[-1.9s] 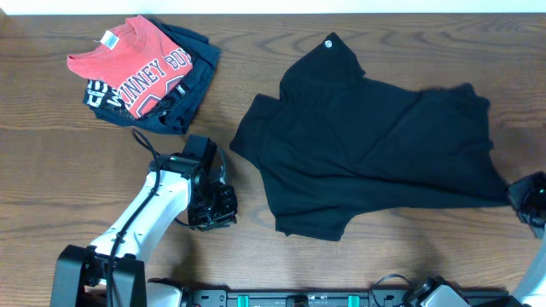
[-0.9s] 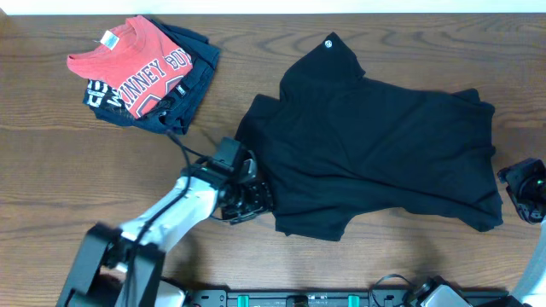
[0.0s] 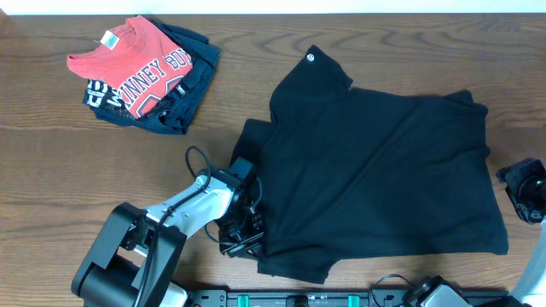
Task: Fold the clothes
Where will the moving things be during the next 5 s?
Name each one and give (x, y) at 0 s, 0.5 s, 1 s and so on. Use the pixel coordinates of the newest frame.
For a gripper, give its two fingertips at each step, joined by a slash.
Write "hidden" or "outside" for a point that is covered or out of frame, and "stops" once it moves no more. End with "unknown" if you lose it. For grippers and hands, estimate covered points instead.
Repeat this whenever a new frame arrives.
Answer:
black t-shirt: (363, 172) (363, 172) (363, 172) (365, 177) (355, 177) (355, 177) (355, 171) (355, 165) (351, 159) (346, 153) (340, 147)
robot's left gripper: (260, 259)/(264, 258) (267, 228)/(277, 226) (267, 157)/(275, 157) (252, 156)/(257, 156) (228, 143)/(246, 144) (231, 142)/(251, 143) (231, 145)/(252, 145) (232, 140)/(256, 140) (247, 101)/(271, 104) (270, 116)/(275, 117) (250, 100)/(251, 100)
robot's right gripper: (503, 171)/(515, 193) (498, 154)/(504, 165) (456, 171)/(461, 178) (478, 204)/(483, 211) (492, 141)/(498, 151) (453, 116)/(453, 116) (440, 101)/(440, 101) (445, 83)/(448, 89) (465, 122)/(471, 132) (454, 147)/(461, 157) (448, 151)/(461, 162)

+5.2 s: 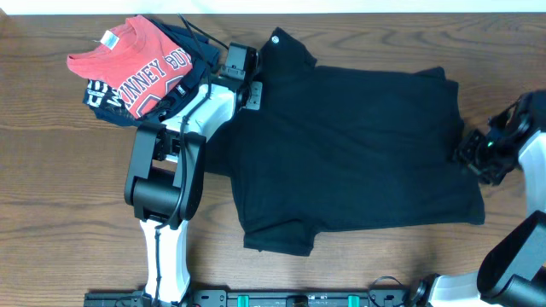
robot's left gripper: (242, 92)/(243, 92) (221, 95)/(246, 98) (215, 152)/(244, 152) (234, 188)/(239, 188) (212, 194)/(221, 192) (195, 199)/(229, 191) (225, 243)/(254, 235) (247, 251)/(254, 249) (252, 252)/(253, 252) (255, 243)/(256, 243) (253, 246)/(254, 245)
robot's right gripper: (447, 160)/(461, 172) (462, 213)/(465, 217) (471, 213)/(474, 216) (483, 215)/(484, 217) (464, 198)/(477, 214) (468, 177)/(486, 200) (458, 188)/(477, 213) (459, 193)/(475, 218) (460, 192)/(477, 219) (471, 209)/(484, 237) (470, 222)/(470, 222)

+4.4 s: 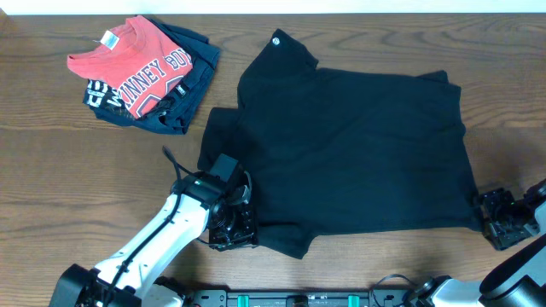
black t-shirt: (340, 147) (340, 147) (341, 144) (352, 133) (352, 128) (351, 127) (350, 126) (349, 125) (347, 125) stops
robot's left gripper: (254, 244)/(255, 243) (254, 244)/(255, 244) (252, 243)/(253, 242) (262, 189)/(263, 189) (266, 152)/(267, 152) (260, 132)/(261, 133) (258, 132)/(259, 132) (235, 130)/(273, 140) (238, 160)/(267, 166) (237, 176)/(268, 177) (244, 190)/(252, 190)
robot's right gripper: (474, 206)/(488, 235) (473, 223)/(473, 223) (512, 188)/(512, 188) (516, 174)/(516, 174) (503, 150)/(503, 150) (500, 142)/(500, 142) (480, 135)/(480, 135) (474, 123)/(488, 151) (455, 141)/(463, 157) (434, 143)/(445, 159) (429, 147)/(443, 162)

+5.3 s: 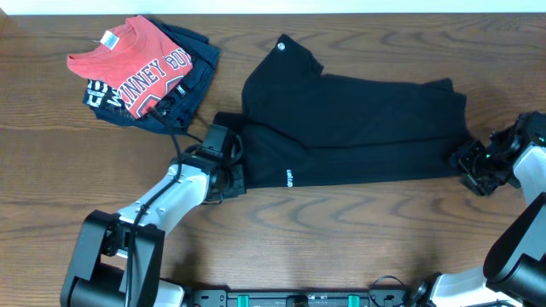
black t-shirt: (342, 128) (340, 129) (341, 143) (342, 152) (342, 159) stops
robot's left gripper: (232, 187)/(233, 187) (229, 186)/(229, 186) (222, 198)/(223, 198) (204, 204)/(223, 202) (199, 207)/(225, 205) (199, 207)/(225, 205) (199, 207)/(225, 204) (199, 206)/(225, 204) (201, 207)/(226, 204) (224, 185)/(248, 182) (264, 186)/(283, 184)
robot's right gripper: (446, 160)/(462, 180) (458, 167)/(467, 180) (473, 204)/(473, 204) (487, 205)/(495, 221) (466, 191)/(474, 205) (454, 197)/(462, 210) (456, 191)/(456, 191) (458, 175)/(458, 175) (465, 174)/(465, 174) stops

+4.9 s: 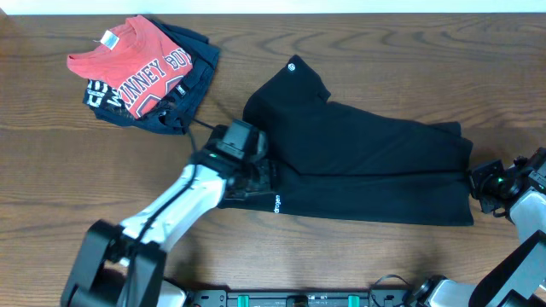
robot's left gripper: (258, 183)/(279, 181) (272, 182)/(280, 181) (278, 176)/(279, 175) (277, 150)/(278, 150) (262, 149)/(285, 150) (258, 155)/(259, 155) (253, 163)/(253, 163) (258, 154)/(259, 154) (263, 128)/(264, 128) (247, 133)/(251, 133) (267, 124)/(271, 125)
robot's right gripper: (467, 174)/(467, 174) (467, 175)/(467, 175) (468, 173)/(468, 173) (470, 171)/(470, 171) (466, 157)/(474, 179) (454, 161)/(460, 173) (453, 163)/(459, 175) (451, 167)/(456, 179) stops

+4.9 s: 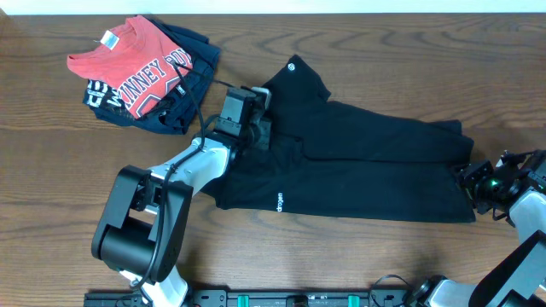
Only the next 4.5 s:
black t-shirt: (343, 157) (343, 157) (343, 157) (341, 157) (331, 158) stops
robot's left gripper: (264, 124)/(268, 124) (226, 149)/(239, 150) (223, 166)/(235, 167) (226, 169)/(227, 169) (217, 163)/(218, 163) (215, 164)/(219, 164) (203, 150)/(223, 150) (214, 110)/(232, 111) (221, 176)/(243, 176) (217, 188)/(242, 188)
robot's right gripper: (451, 168)/(457, 181) (449, 169)/(456, 185) (449, 174)/(456, 189) (455, 180)/(459, 187) (454, 189)/(456, 192) (469, 200)/(469, 200) (468, 187)/(468, 189) (448, 132)/(456, 141) (436, 199)/(456, 221) (454, 212)/(457, 217)

